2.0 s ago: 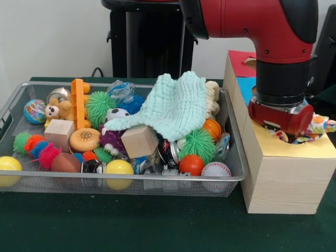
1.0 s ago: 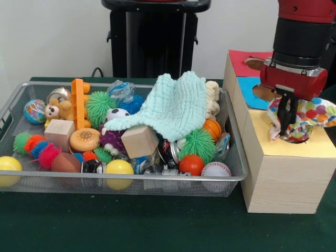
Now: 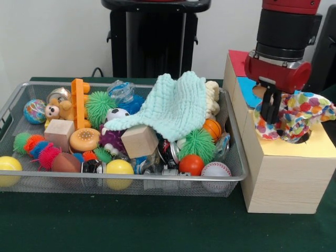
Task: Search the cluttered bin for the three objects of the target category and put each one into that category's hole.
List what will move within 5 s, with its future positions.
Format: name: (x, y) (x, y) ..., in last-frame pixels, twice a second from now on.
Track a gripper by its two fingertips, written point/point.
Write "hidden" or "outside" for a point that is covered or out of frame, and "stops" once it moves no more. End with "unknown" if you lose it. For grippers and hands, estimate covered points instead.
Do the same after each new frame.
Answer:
colorful polka-dot cloth: (293, 115) (294, 115) (293, 115) (293, 115) (293, 115) (294, 116) (295, 116) (292, 114) (282, 116) (278, 119) (284, 130)
gripper: (263, 120)/(263, 120) (261, 116)/(261, 116) (266, 114)/(266, 114) (285, 99)/(285, 99) (295, 95)/(295, 95) (312, 102)/(312, 102) (312, 109)/(312, 109) (304, 107)/(304, 107) (289, 106)/(289, 106) (283, 110)/(283, 110) (285, 138)/(285, 138)

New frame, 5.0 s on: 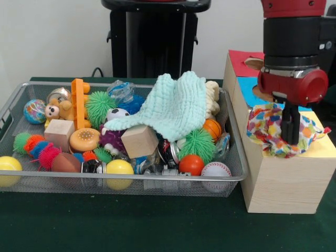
colorful polka-dot cloth: (284, 130) (288, 137) (300, 113) (306, 101) (285, 102) (276, 114) (277, 119) (278, 123) (281, 125) (285, 128) (287, 130)
gripper: (285, 137)/(285, 137) (291, 155)/(291, 155) (315, 128)/(315, 128) (316, 99)/(316, 99) (304, 106)/(304, 106) (302, 123)/(302, 123) (296, 137)/(296, 137) (294, 144)/(294, 144) (289, 151)/(289, 151) (279, 161)/(279, 161) (281, 161)/(281, 161)

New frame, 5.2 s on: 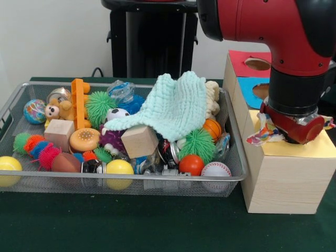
colorful polka-dot cloth: (287, 130) (287, 124) (289, 120) (289, 120) (290, 120) (290, 120) (292, 120) (292, 119) (295, 121) (298, 124) (300, 127)
gripper: (281, 161)/(281, 161) (288, 144)/(288, 144) (300, 120)/(300, 120) (298, 108)/(298, 108) (277, 97)/(277, 97) (264, 101)/(264, 101) (260, 118)/(260, 118) (270, 122)/(270, 122) (279, 128)/(279, 128) (294, 137)/(294, 137) (289, 145)/(289, 145)

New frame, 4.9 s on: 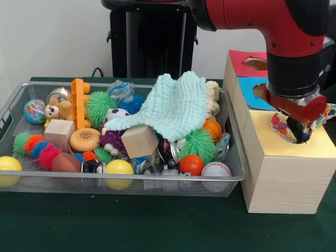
colorful polka-dot cloth: (300, 126) (300, 129) (300, 129) (302, 125) (302, 122) (302, 121) stops
gripper: (290, 143)/(290, 143) (286, 154)/(286, 154) (285, 155)/(285, 155) (285, 142)/(285, 142) (285, 123)/(285, 123) (294, 111)/(294, 111) (301, 99)/(301, 99) (301, 95)/(301, 95) (313, 93)/(313, 93) (325, 88)/(325, 88) outside

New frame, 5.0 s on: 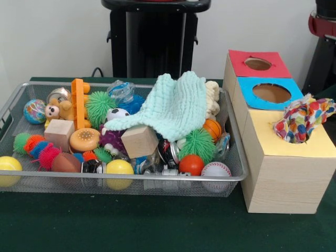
colorful polka-dot cloth: (303, 119) (303, 119) (302, 121) (302, 124) (302, 128) (302, 132) (297, 134) (295, 135) (293, 138) stops
gripper: outside (324, 81)/(324, 81) (313, 102)/(313, 102) (314, 112)/(314, 112) (314, 117)/(314, 117) (302, 130)/(302, 130) (290, 135)/(290, 135) (281, 137)/(281, 137) (272, 142)/(272, 142) (273, 147)/(273, 147) (276, 139)/(276, 139)

